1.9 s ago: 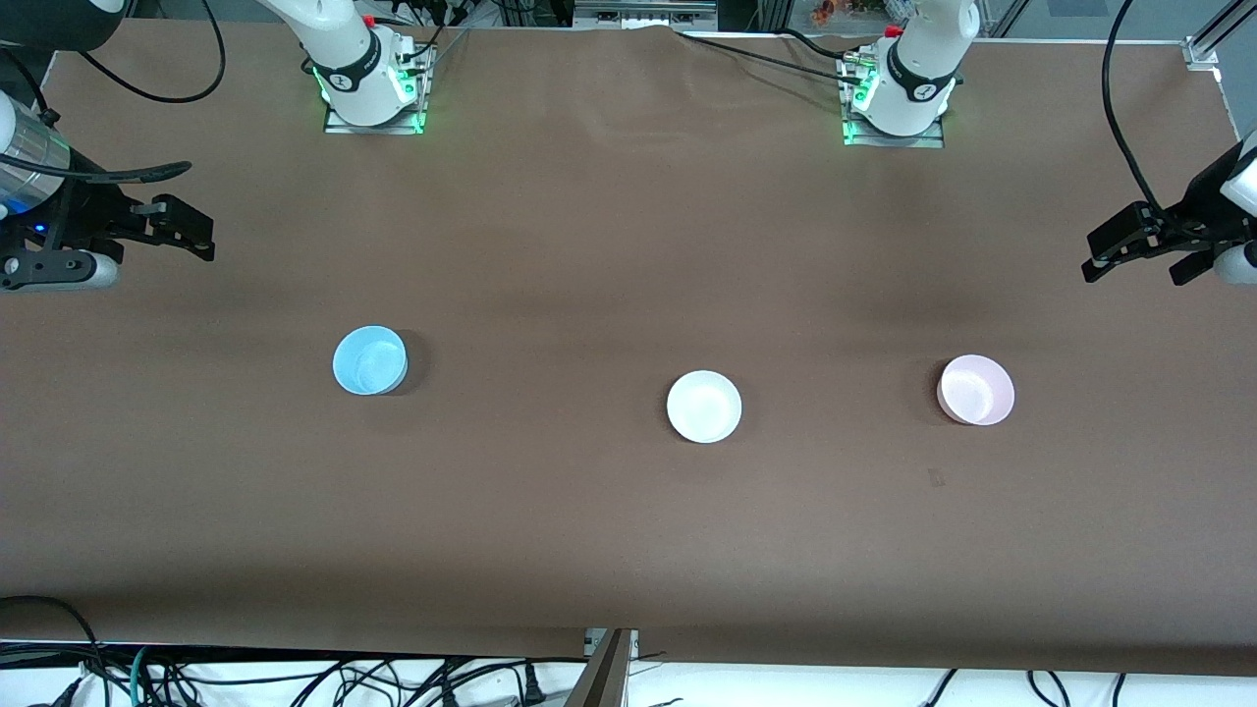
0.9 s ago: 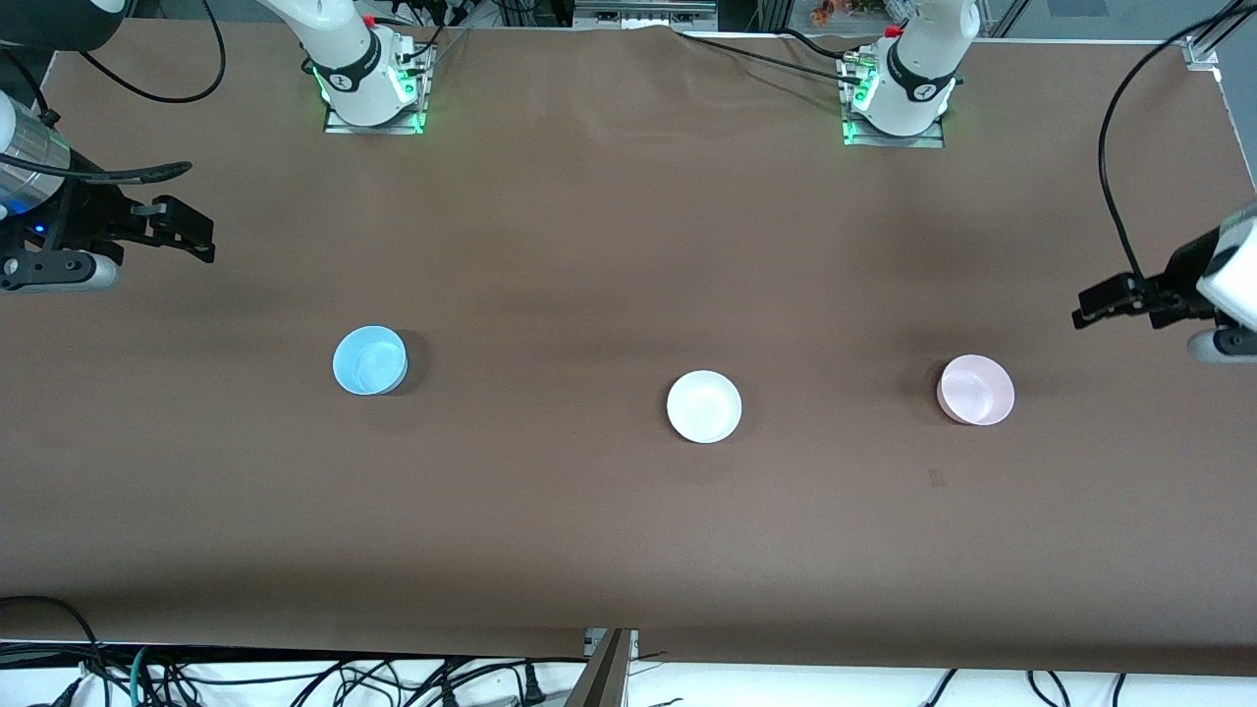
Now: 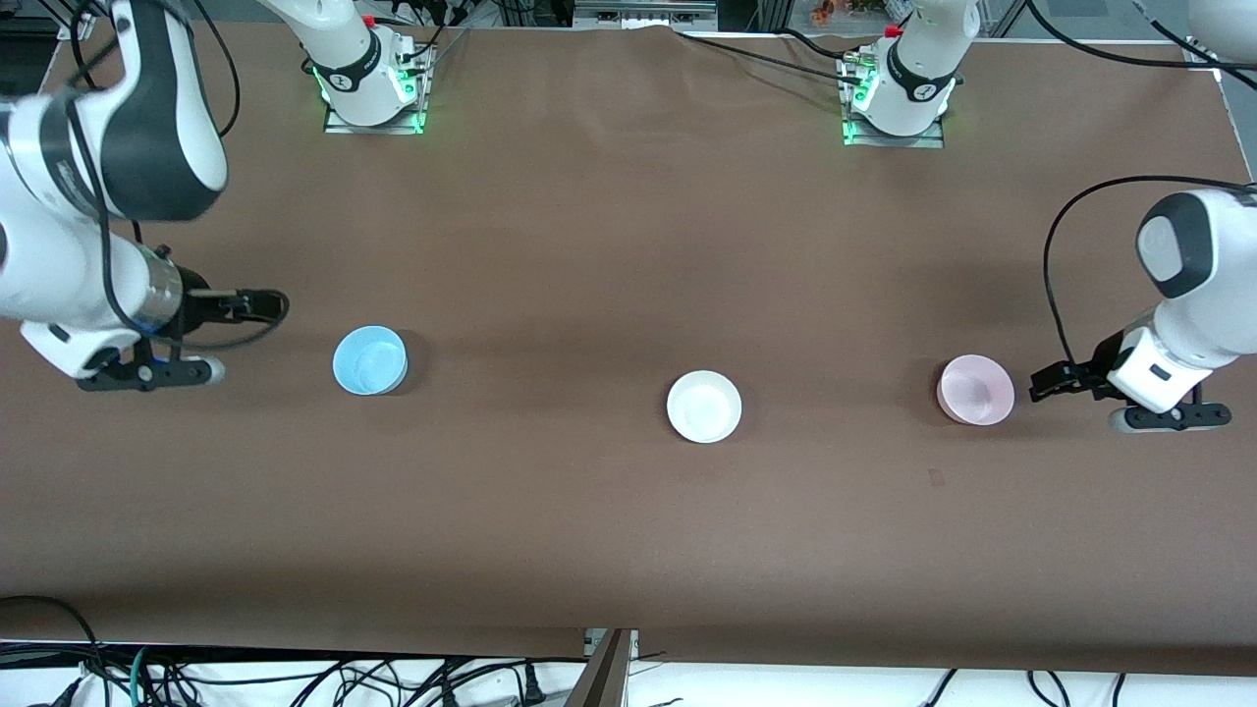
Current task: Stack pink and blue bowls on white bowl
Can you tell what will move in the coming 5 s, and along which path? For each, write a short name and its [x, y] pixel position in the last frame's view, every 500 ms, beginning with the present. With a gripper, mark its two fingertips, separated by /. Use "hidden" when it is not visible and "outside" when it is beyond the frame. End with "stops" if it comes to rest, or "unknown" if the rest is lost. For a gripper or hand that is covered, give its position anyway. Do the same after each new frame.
pink bowl: [976, 391] [976, 391] [976, 391] [976, 391] [976, 391] [976, 391] [976, 391] [976, 391] [975, 392] [962, 402] [917, 412]
robot's left gripper: [1034, 397]/[1091, 394] [1014, 394]/[1066, 391] [1000, 394]/[1048, 392] [991, 395]/[1036, 393] [984, 396]/[1025, 394] [986, 397]/[1017, 395] [991, 396]/[1019, 395] [997, 393]/[1009, 392] [1004, 393]/[1005, 393] [998, 400]/[999, 400] [950, 408]/[951, 408]
robot's right gripper: [201, 321]/[272, 318] [268, 366]/[328, 364] [293, 371]/[348, 370] [304, 369]/[356, 367] [305, 369]/[356, 369] [303, 362]/[354, 365] [311, 358]/[358, 362] [327, 359]/[353, 361] [339, 359]/[342, 359] stops

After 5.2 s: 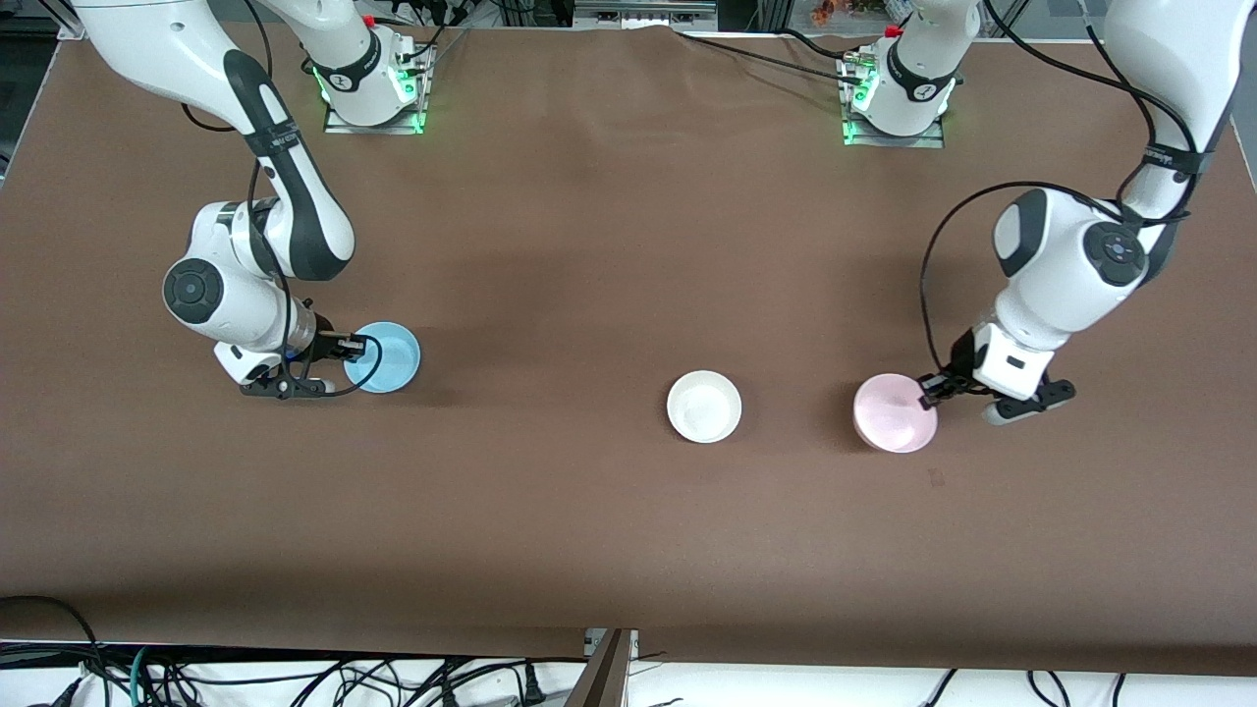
blue bowl: [381, 357] [388, 351] [391, 350] [395, 351] [399, 352] [410, 353] [422, 354] [432, 355] [433, 355] [439, 355] [463, 358]
pink bowl: [896, 412] [813, 395] [775, 396] [744, 400] [719, 403] [714, 402] [710, 401] [707, 404] stops
robot's left gripper: [923, 405]/[924, 405] [838, 385]/[840, 384] [792, 376]/[793, 375] [758, 384]/[759, 383] [741, 386]/[742, 385] [737, 384]/[739, 384] [732, 382]/[733, 381] [730, 385]/[731, 384] [729, 390]/[730, 389] stops
robot's right gripper: [350, 358]/[351, 358] [355, 351]/[356, 351] [356, 351]/[357, 352] [356, 353]/[358, 353] [367, 354]/[369, 354] [377, 356]/[379, 356] [391, 357]/[392, 357] [398, 357]/[400, 357] [399, 357]/[400, 357] [401, 356]/[403, 356] [434, 357]/[436, 357]

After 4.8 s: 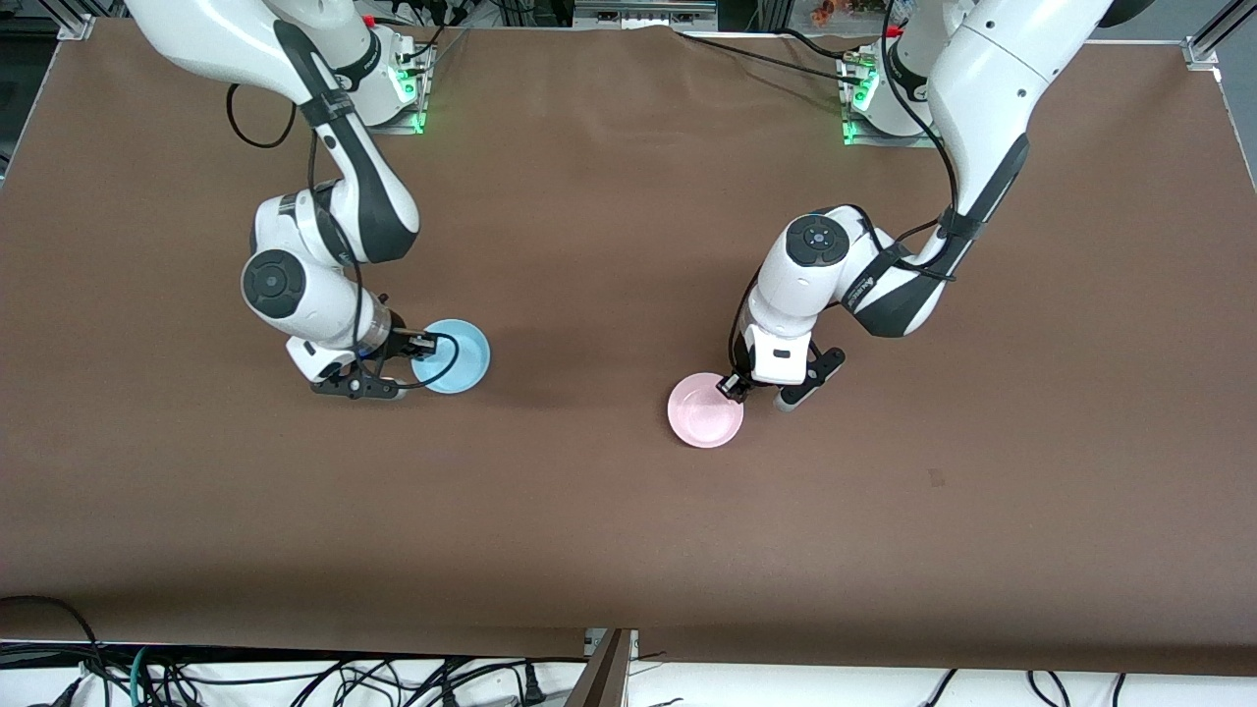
blue bowl: [450, 355] [483, 361] [505, 367] [581, 371] [657, 375] [695, 385] [700, 396] [704, 407] stops
robot's left gripper: [733, 398]/[734, 398] [736, 400]/[737, 400] [746, 419]/[746, 418] [783, 446]/[784, 446] [824, 442]/[825, 441] [961, 440]/[962, 439] [1055, 415]/[1056, 415] [1045, 377]/[1046, 377] [1041, 353]/[1042, 353] [1046, 349]/[1051, 348] [1031, 342]/[1072, 332]
robot's right gripper: [416, 356]/[417, 356] [451, 359]/[452, 359] [473, 362]/[474, 363] [551, 363]/[552, 364] [641, 373]/[643, 374] [665, 374]/[667, 374] [673, 389]/[674, 389] [668, 393]/[678, 396] [630, 381]/[676, 393] [478, 383]/[540, 376] [334, 346]/[403, 331]

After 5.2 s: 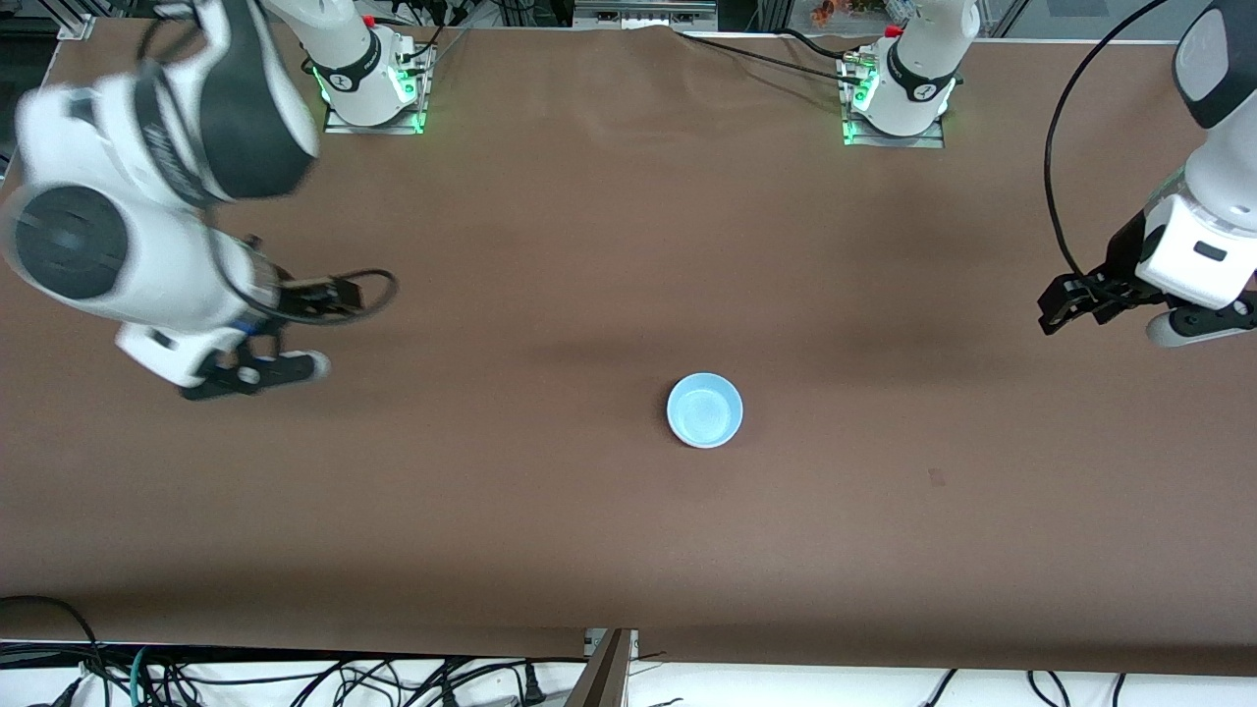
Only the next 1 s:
robot's left gripper: [1043, 328]/[1092, 317] [1020, 332]/[1092, 319] [1014, 338]/[1085, 325]
robot's right gripper: [271, 321]/[345, 309] [86, 242]/[173, 243] [100, 214]/[183, 219]

